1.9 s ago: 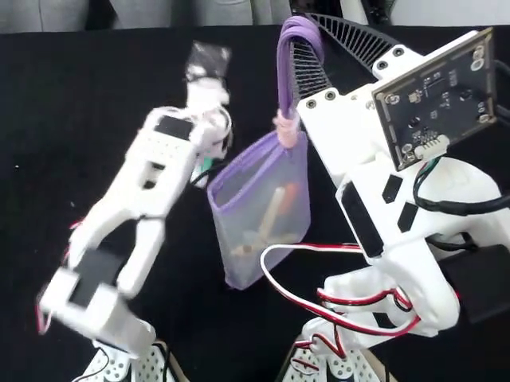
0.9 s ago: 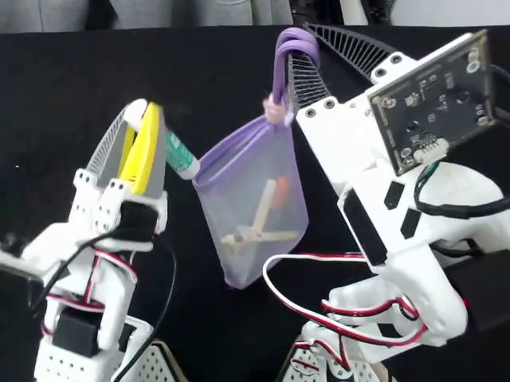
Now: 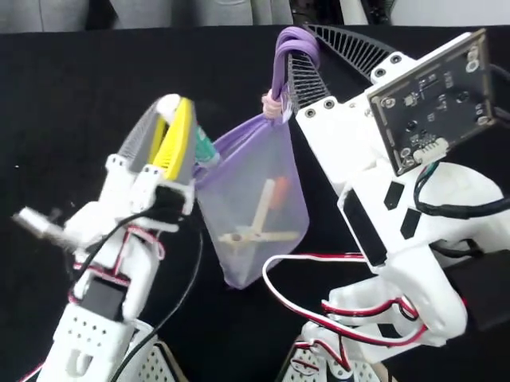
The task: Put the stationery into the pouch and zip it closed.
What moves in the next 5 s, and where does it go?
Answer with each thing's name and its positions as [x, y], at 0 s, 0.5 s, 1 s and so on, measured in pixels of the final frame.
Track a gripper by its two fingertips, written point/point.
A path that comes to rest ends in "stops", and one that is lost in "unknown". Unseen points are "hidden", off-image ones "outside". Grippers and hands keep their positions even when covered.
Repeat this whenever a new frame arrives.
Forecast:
purple mesh zipper pouch: [253, 201] [259, 204] [256, 202] [253, 201] [253, 201] [246, 219] [246, 197] [259, 203] [207, 232] [139, 263] [227, 288]
green and white glue stick: [190, 131] [237, 163] [251, 185] [259, 198] [261, 201] [242, 220] [245, 187] [259, 187] hidden hidden [217, 293]
orange-capped marker: [268, 218] [271, 219] [269, 218] [268, 218] [269, 219] [255, 226] [251, 211] [268, 213] hidden hidden [210, 298]
white pen: [260, 218] [266, 220] [263, 219] [261, 218] [262, 220] [248, 229] [249, 206] [262, 217] hidden hidden [196, 288]
pale yellow pen: [259, 237] [262, 242] [260, 239] [259, 237] [260, 239] [247, 248] [245, 225] [261, 226] hidden hidden [209, 279]
left gripper: [159, 99]/[186, 98] [228, 127]/[254, 135] [244, 137]/[274, 149] [191, 124]/[223, 130] [89, 113]/[120, 102] [83, 145]/[108, 128] [87, 147]/[110, 131] [88, 149]/[110, 132] [49, 151]/[61, 132] [0, 153]/[0, 133] [0, 158]/[5, 138]
right gripper: [289, 41]/[304, 24] [290, 41]/[304, 25] [290, 41]/[304, 24] [290, 40]/[304, 24] [289, 25]/[303, 14] [286, 1]/[305, 0] [255, 0]/[275, 0] [222, 43]/[238, 33] [189, 138]/[201, 121] [156, 244]/[163, 221] [214, 177]/[222, 154]

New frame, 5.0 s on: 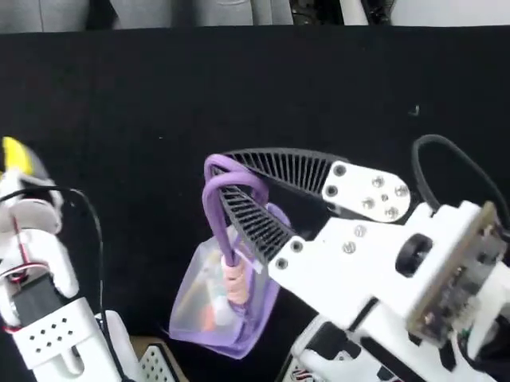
purple mesh zipper pouch: [227, 288] [216, 280] [199, 258] [190, 251] [190, 251] [195, 249] [194, 250] [198, 244] [198, 236] [184, 230] [162, 225]
green and white glue stick: [217, 293] [213, 290] [199, 270] [186, 258] [186, 256] [192, 257] [191, 256] [194, 253] [192, 253] [179, 252] [159, 251]
orange-capped marker: [210, 298] [205, 290] [196, 260] [190, 242] [190, 241] [194, 240] [193, 240] [196, 240] [197, 242] [185, 248] [165, 255]
white pen: [196, 288] [198, 282] [198, 256] [191, 241] [191, 240] [196, 237] [194, 237] [197, 235] [199, 235] [187, 236] [166, 239]
pale yellow pen: [209, 279] [204, 276] [197, 259] [190, 248] [190, 247] [195, 246] [193, 246] [197, 244] [197, 246] [185, 248] [165, 249]
left gripper: [0, 158]/[5, 138] [58, 165]/[88, 156] [95, 218]/[130, 223] [116, 272]/[152, 292] [142, 275]/[176, 303] [157, 277]/[188, 310] [165, 283]/[194, 318] [171, 274]/[196, 303] [165, 259]/[185, 275] [146, 255]/[164, 264] [116, 258]/[138, 263]
right gripper: [214, 177]/[222, 154] [182, 126]/[192, 108] [182, 87]/[191, 72] [193, 79]/[203, 64] [197, 76]/[208, 61] [196, 75]/[207, 60] [200, 72]/[211, 57] [206, 67]/[218, 52] [208, 66]/[220, 51] [235, 49]/[247, 38] [278, 22]/[290, 17]

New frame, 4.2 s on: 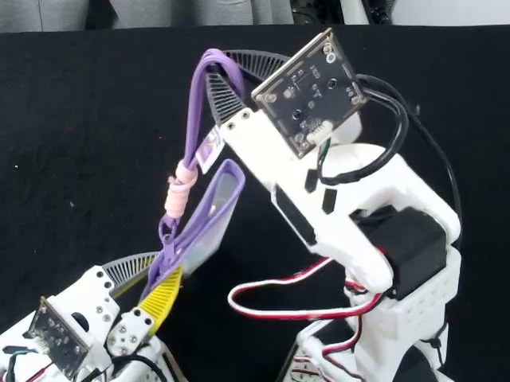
purple mesh zipper pouch: [198, 232] [175, 228] [153, 224] [148, 222] [164, 204] [169, 186] [148, 191] [165, 180] [205, 157] [205, 157] [208, 165]
green and white glue stick: [191, 253] [171, 252] [151, 250] [146, 250] [160, 225] [166, 205] [146, 211] [174, 187] [229, 148] [230, 147] [215, 158]
orange-capped marker: [198, 244] [177, 250] [156, 257] [150, 261] [160, 238] [163, 221] [147, 230] [154, 207] [176, 168] [174, 172] [176, 174]
white pen: [199, 235] [178, 237] [157, 240] [151, 241] [164, 218] [168, 201] [153, 209] [162, 198] [185, 173] [184, 175] [184, 177]
pale yellow pen: [197, 247] [177, 248] [157, 250] [151, 251] [163, 230] [165, 215] [145, 224] [154, 207] [182, 175] [181, 176] [182, 184]
left gripper: [163, 253]/[180, 264] [134, 256]/[154, 264] [104, 259]/[127, 263] [95, 259]/[120, 262] [131, 217]/[150, 222] [138, 180]/[178, 189] [52, 231]/[137, 239] [8, 272]/[109, 278] [21, 272]/[116, 278] [39, 256]/[126, 262] [59, 236]/[135, 244]
right gripper: [209, 65]/[221, 51] [252, 38]/[264, 30] [295, 11]/[308, 8] [320, 0]/[332, 0] [325, 0]/[337, 0] [319, 0]/[331, 0] [310, 1]/[322, 0] [314, 17]/[325, 14] [321, 38]/[331, 34] [311, 47]/[321, 43] [303, 76]/[314, 72]

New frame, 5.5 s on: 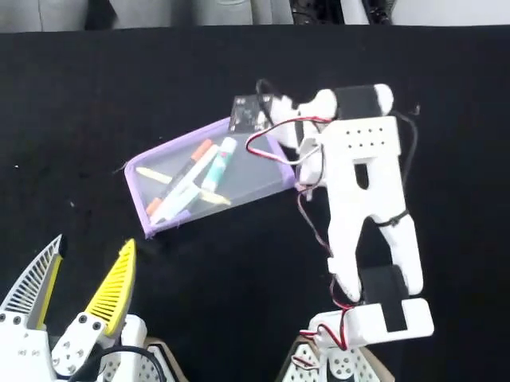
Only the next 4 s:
left gripper: [62, 235]/[132, 240] [67, 239]/[123, 240] [70, 243]/[77, 244] [76, 253]/[82, 255] [104, 233]/[111, 233] [123, 225]/[131, 225] [125, 233]/[133, 233] stops
right gripper: [304, 153]/[317, 143] [300, 175]/[320, 151] [326, 198]/[363, 125] [349, 206]/[362, 198] [336, 214]/[346, 208] [326, 224]/[335, 220] [322, 235]/[330, 232] stops

